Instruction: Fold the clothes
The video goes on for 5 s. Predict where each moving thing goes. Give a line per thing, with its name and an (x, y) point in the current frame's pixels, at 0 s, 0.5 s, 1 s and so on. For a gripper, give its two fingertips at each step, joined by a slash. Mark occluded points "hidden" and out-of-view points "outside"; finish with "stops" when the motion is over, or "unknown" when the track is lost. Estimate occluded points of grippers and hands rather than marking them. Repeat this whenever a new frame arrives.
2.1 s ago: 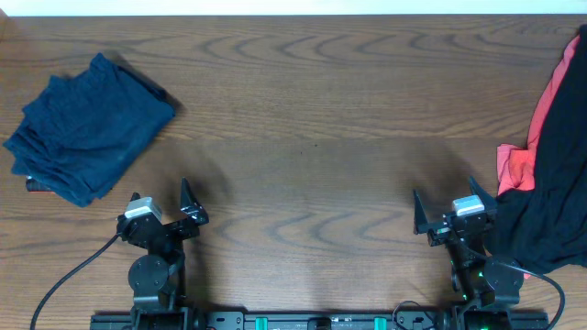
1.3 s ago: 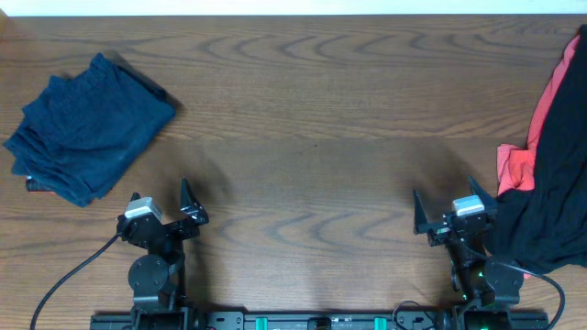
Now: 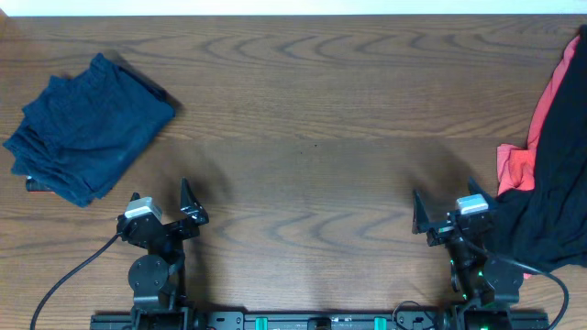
black shirt: (556, 179) (556, 179) (556, 179) (556, 179) (556, 179) (512, 153) (460, 124) (413, 96) stops
red printed shirt: (543, 147) (543, 147) (543, 147) (543, 147) (543, 147) (539, 147) (535, 147) stops
robot's left gripper: (139, 194)/(185, 181) (149, 202)/(193, 189) (161, 196)/(206, 183) (179, 191)/(221, 181) (180, 191)/(222, 181) (179, 189)/(221, 180) (179, 186)/(221, 177) (177, 173)/(219, 164) (247, 138)/(282, 137) (306, 159)/(337, 161) (301, 142)/(324, 141)
robot's right gripper: (415, 190)/(465, 179) (421, 189)/(469, 186) (430, 179)/(480, 180) (462, 205)/(504, 222) (477, 218)/(483, 221) (532, 162)/(532, 162) (365, 82)/(367, 80) (417, 102)/(460, 106) (475, 174)/(489, 181) (455, 191)/(470, 197) (471, 205)/(481, 209)

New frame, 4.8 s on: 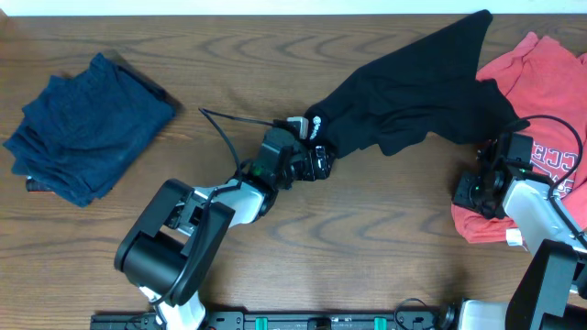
black shirt: (413, 96) (418, 95) (410, 92) (334, 81) (334, 81) (329, 83) (308, 92) (308, 92) (307, 94) (301, 113) (294, 138)
robot's left gripper: (305, 151)/(335, 152) (298, 130)/(310, 128) (258, 77)/(258, 77) (234, 95)/(266, 77) (274, 128)/(311, 119) (268, 131)/(269, 131) (168, 115)/(216, 106) (240, 152)/(279, 146) (276, 144)/(293, 142) (256, 206)/(257, 206) (238, 212)/(239, 212)
robot's right gripper: (458, 196)/(473, 201) (508, 228)/(519, 238) (517, 198)/(532, 213) (513, 179)/(531, 194) (511, 179)/(529, 194) (511, 179)/(529, 193) (509, 182)/(527, 196) (509, 182)/(527, 196) (508, 182)/(527, 198) (506, 185)/(520, 196) (459, 150)/(459, 150)

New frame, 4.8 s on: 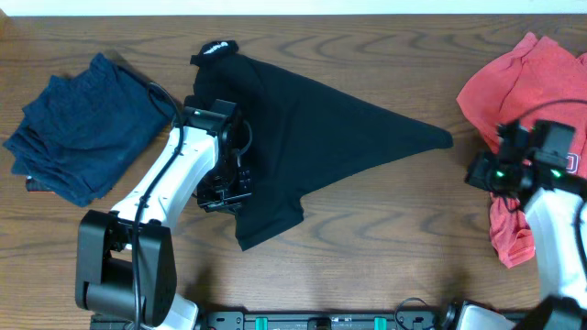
black shirt: (294, 138) (294, 138) (294, 138) (294, 138) (294, 138) (298, 137) (310, 135) (323, 133) (325, 142) (328, 142) (363, 94)
red printed shirt: (535, 138) (538, 145) (541, 153) (547, 165) stops
robot's left gripper: (238, 212)/(239, 212) (238, 211)/(239, 210) (238, 209)/(239, 209) (238, 209)/(239, 209) (238, 209)/(239, 209) (238, 209)/(239, 209) (238, 209)/(239, 209) (235, 207)/(236, 207) (157, 123)/(158, 123) (156, 93)/(157, 93) outside
robot's right gripper: (469, 166)/(470, 166) (462, 138)/(462, 138) (526, 135)/(526, 135) (488, 130)/(502, 139) (427, 127)/(451, 131) (431, 144)/(452, 147) (445, 145)/(445, 145) (447, 156)/(447, 156) (553, 101)/(553, 101) (570, 92)/(570, 92) (546, 32)/(546, 32)

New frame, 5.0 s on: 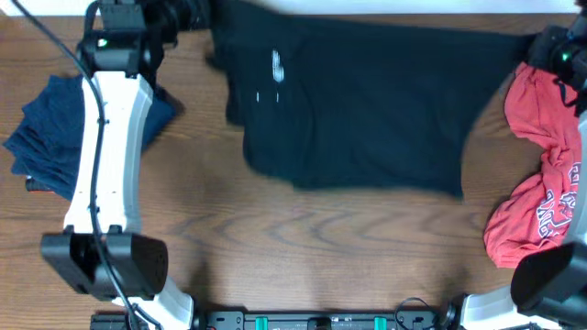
black shirt: (360, 96) (406, 58) (423, 65) (431, 81) (422, 86) (398, 99) (374, 112) (355, 137) (354, 140) (357, 134) (357, 134)
robot's left gripper: outside outside (240, 116)/(242, 116) (337, 121)/(363, 126) (374, 125)/(396, 121) (362, 128)/(362, 128) (258, 169)/(259, 168) (222, 194)/(223, 194) (237, 147)/(238, 146) (249, 118)/(250, 118) (228, 141)/(244, 138)
robot's right gripper: (544, 36)/(544, 36) outside (536, 143)/(536, 143) (536, 144)/(536, 144) (536, 145)/(536, 145) (536, 145)/(536, 145) (533, 167)/(533, 167) (516, 204)/(516, 204) (502, 169)/(502, 169) (488, 158)/(488, 158) (476, 150)/(491, 157)

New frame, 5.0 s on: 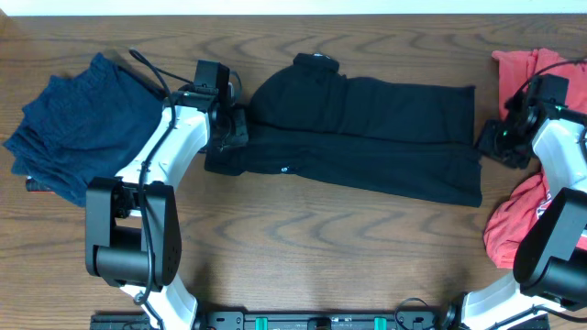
black shirt: (357, 134) (353, 143) (349, 151) (342, 171) (342, 171) (342, 171) (341, 170) (338, 168) (338, 168) (337, 176) (336, 184)
robot's left gripper: (228, 141)/(244, 138) (222, 156)/(241, 153) (222, 188)/(223, 188) (202, 188)/(231, 182) (234, 91)/(271, 89) (259, 101)/(283, 100) (277, 98)/(278, 98) (260, 79)/(261, 79) (260, 96)/(260, 96) (259, 103)/(260, 102) (249, 141)/(250, 141)
robot's right gripper: (476, 150)/(491, 157) (462, 185)/(471, 190) (479, 203)/(479, 203) (487, 166)/(509, 178) (487, 152)/(512, 164) (486, 154)/(509, 165) (491, 148)/(509, 157) (455, 105)/(480, 110) (440, 100)/(461, 105) (451, 108)/(451, 108) (483, 139)/(483, 139)

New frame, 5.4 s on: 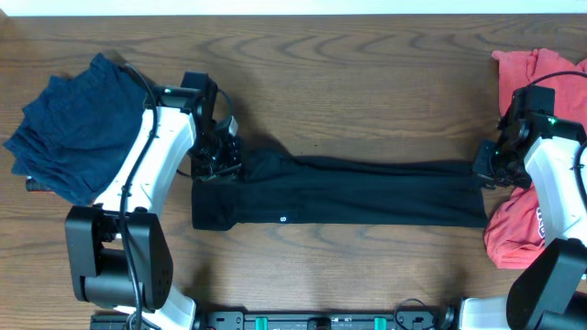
black shirt: (336, 191) (336, 192) (336, 192) (336, 192) (336, 191) (337, 188) (329, 187) (307, 189) stops
robot's left gripper: (241, 182)/(242, 181) (228, 206)/(245, 202) (247, 169)/(259, 167) (248, 179)/(257, 178) (240, 173)/(260, 171) (215, 174)/(237, 168) (214, 179)/(236, 174) (213, 180)/(236, 175) (209, 182)/(241, 174) (206, 184)/(246, 174) (226, 198)/(263, 189)
robot's right gripper: (487, 176)/(489, 177) (480, 181)/(499, 187) (479, 198)/(505, 207) (466, 201)/(494, 211) (468, 206)/(473, 207) (475, 190)/(475, 190) (433, 161)/(433, 161) (356, 188)/(356, 188) (339, 197)/(351, 194) (363, 158)/(374, 155) (345, 191)/(356, 188)

